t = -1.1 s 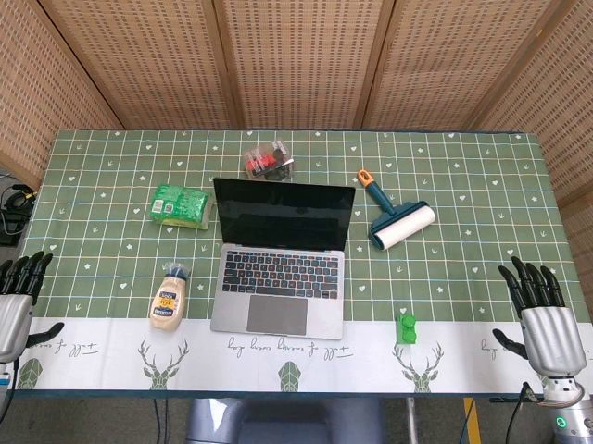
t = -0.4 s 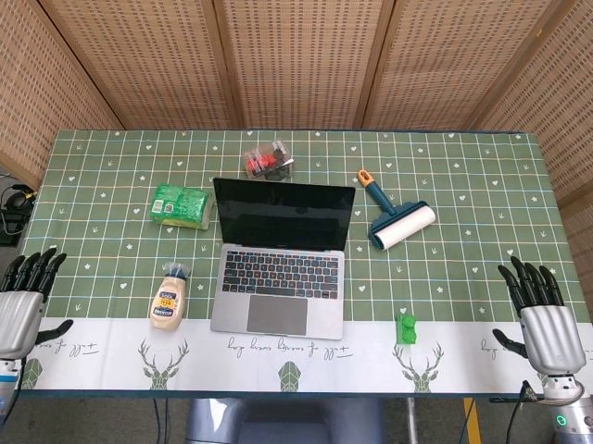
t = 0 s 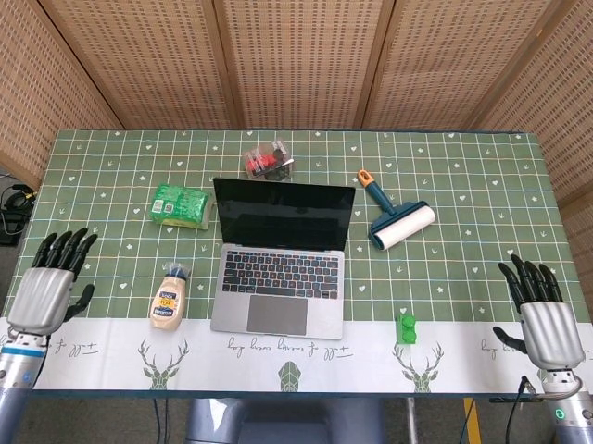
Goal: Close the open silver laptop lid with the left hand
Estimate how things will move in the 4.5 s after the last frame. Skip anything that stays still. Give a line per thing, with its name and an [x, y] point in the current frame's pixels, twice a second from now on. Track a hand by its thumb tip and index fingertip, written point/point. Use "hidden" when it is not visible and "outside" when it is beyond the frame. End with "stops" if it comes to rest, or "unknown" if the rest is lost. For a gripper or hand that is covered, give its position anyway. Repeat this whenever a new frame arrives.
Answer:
silver laptop: [282, 259] [282, 259] [282, 259] [282, 259] [282, 264] [280, 282] [281, 290] stops
left robot hand: [91, 286]/[95, 236] [175, 232]/[203, 193] [237, 209]/[270, 171] [268, 203]/[296, 174] [269, 209]/[294, 190] [268, 237]/[290, 225] [256, 277]/[274, 269] [248, 306]/[263, 300] [244, 316]/[260, 310] [248, 307]/[274, 277]
right robot hand: [494, 328]/[500, 264] [501, 326]/[508, 261] [511, 324]/[523, 257] [519, 322]/[535, 255] [518, 322]/[533, 255] [514, 324]/[528, 258] [510, 326]/[523, 260] stops

